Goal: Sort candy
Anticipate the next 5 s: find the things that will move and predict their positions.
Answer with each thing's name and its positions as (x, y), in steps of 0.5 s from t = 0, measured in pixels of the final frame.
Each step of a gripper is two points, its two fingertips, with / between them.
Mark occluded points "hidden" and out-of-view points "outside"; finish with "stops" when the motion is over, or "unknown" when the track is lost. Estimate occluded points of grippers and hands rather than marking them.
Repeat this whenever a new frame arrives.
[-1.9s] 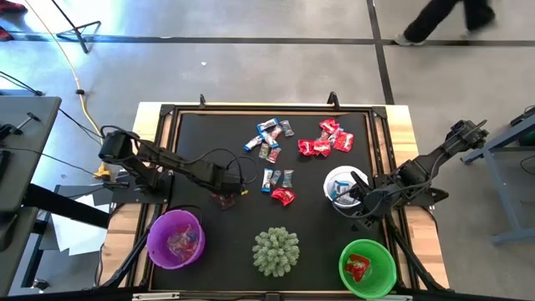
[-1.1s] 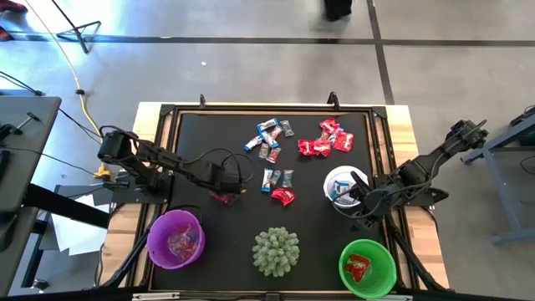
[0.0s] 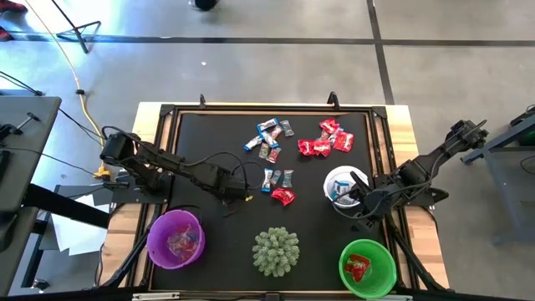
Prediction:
red candy packet: hidden hidden hidden hidden hidden hidden (290, 158) (298, 164) (291, 157) (287, 158) (273, 179)
robot's left gripper: (225, 192)/(228, 199) (224, 197)/(227, 205) (226, 198)/(227, 201) (227, 199)/(227, 199) (237, 196)/(237, 196) (266, 180)/(266, 180) (292, 170)/(292, 170) (299, 178)/(299, 178) (292, 172)/(292, 172) (287, 171)/(287, 171) (270, 191)/(270, 191)
robot's right gripper: (353, 230)/(357, 226) (353, 230)/(357, 226) (352, 229)/(356, 224) (352, 229)/(356, 224) (348, 224)/(351, 218) (326, 192)/(330, 187) (309, 167)/(312, 159) (308, 164)/(311, 155) (310, 155)/(314, 146) (301, 151)/(304, 142) (297, 151)/(300, 145)

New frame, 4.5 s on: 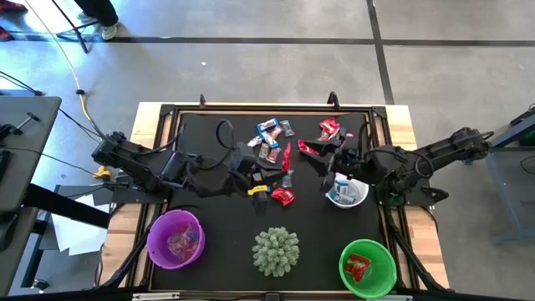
red candy packet: (287, 158) (273, 179) (276, 197) (278, 209) (278, 204) (278, 200) (279, 196) (281, 196) (282, 195) (282, 195) (283, 191)
robot's left gripper: (287, 171)/(287, 171) (270, 191)/(270, 191) (264, 225)/(264, 225) (268, 217)/(268, 217) (268, 213)/(268, 213) (269, 210)/(269, 210) (272, 203)/(272, 203) (274, 204)/(274, 204) (274, 204)/(274, 204) (277, 200)/(276, 202) (278, 192)/(275, 198)
robot's right gripper: (301, 151)/(304, 142) (297, 151)/(300, 145) (296, 182)/(295, 174) (301, 190)/(300, 180) (295, 190)/(293, 179) (297, 199)/(294, 188) (293, 203)/(290, 192) (288, 203)/(285, 191) (286, 198)/(285, 196) (286, 197)/(286, 196) (293, 189)/(293, 189)

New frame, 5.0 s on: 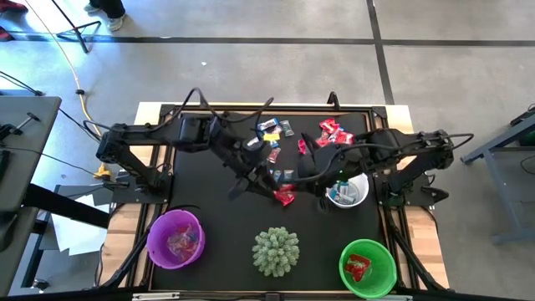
red candy packet: (283, 191) (324, 217) (364, 243) (364, 260) (364, 272) stops
robot's left gripper: (278, 192)/(275, 198) (266, 186)/(265, 192) (254, 190)/(252, 196) (254, 190)/(252, 195) (241, 192)/(239, 197) (216, 188)/(216, 194) (205, 169)/(207, 176) (212, 166)/(214, 172) (212, 161)/(214, 167) (212, 156)/(213, 162) (212, 156)/(213, 162)
robot's right gripper: (293, 189)/(293, 189) (326, 189)/(326, 189) (368, 243)/(368, 243) (379, 266)/(383, 264) (361, 238)/(367, 231) (330, 187)/(335, 179) (315, 176)/(317, 168) (297, 177)/(298, 170) (292, 174)/(296, 172) (289, 189)/(295, 187) (284, 196)/(288, 192)

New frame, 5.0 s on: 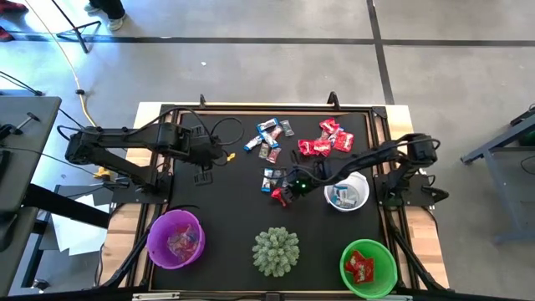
red candy packet: (283, 196) (282, 195) (280, 193) (282, 192) (283, 191) (316, 224) (348, 258) (355, 264) stops
robot's left gripper: (212, 156)/(213, 162) (212, 156)/(213, 162) (211, 156)/(212, 162) (211, 156)/(211, 163) (215, 154)/(216, 161) (227, 142)/(229, 149) (234, 134)/(236, 140) stops
robot's right gripper: (284, 196)/(288, 192) (284, 196)/(289, 192) (283, 197)/(284, 196) (277, 193)/(277, 193) (287, 194)/(287, 194) (333, 260)/(333, 260) (359, 268)/(359, 268) (378, 248)/(378, 248) (374, 265)/(374, 265) (370, 266)/(374, 261) (344, 220)/(348, 215)

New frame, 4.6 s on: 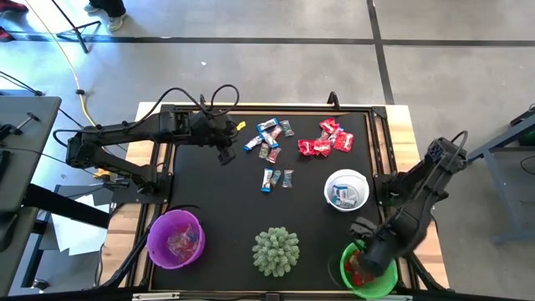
red candy packet: (364, 270) (365, 270) (365, 270) (365, 270) (365, 270) (365, 270) (365, 267) (364, 263) stops
green bucket: (368, 268) (368, 268) (368, 268) (368, 268) (368, 268) (368, 267) (367, 264) (366, 260) (366, 261) (365, 259) (364, 255)
robot's left gripper: (234, 134)/(237, 139) (233, 131)/(235, 137) (231, 127)/(234, 132) (223, 110)/(227, 115) (218, 86)/(222, 90) (222, 72)/(226, 75) (217, 67)/(222, 69) (221, 69)/(225, 72) stops
robot's right gripper: (368, 258)/(372, 253) (336, 208)/(340, 203) (311, 152)/(317, 150) (330, 138)/(335, 136) (337, 143)/(342, 141) (344, 147)/(349, 145) (341, 141)/(346, 140) (347, 135)/(352, 134) (349, 138)/(354, 137) (350, 137)/(351, 137) (340, 133)/(345, 133)

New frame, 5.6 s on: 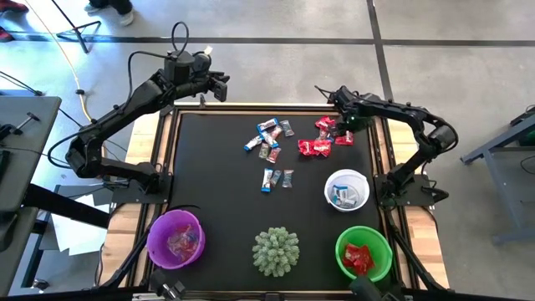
red candy packet: (344, 136) (343, 137) (342, 137) (341, 137) (340, 136) (337, 131) (331, 124) (322, 142) (335, 196) (363, 258) (370, 256)
robot's left gripper: (225, 74)/(229, 77) (226, 76)/(230, 78) (227, 77)/(231, 79) (227, 77)/(231, 79) (227, 77)/(231, 79) (227, 77)/(231, 79) (227, 76)/(231, 79) (226, 80)/(230, 84) (224, 87)/(228, 91) (231, 98)/(234, 102) (238, 108)/(241, 113)
robot's right gripper: (341, 133)/(351, 130) (340, 139)/(349, 136) (341, 141)/(344, 140) (342, 139)/(342, 139) (340, 138)/(340, 138) (339, 134)/(339, 134) (334, 126)/(334, 126) (319, 135)/(319, 135) (327, 195)/(327, 195) (364, 256)/(364, 256) (372, 256)/(372, 256)

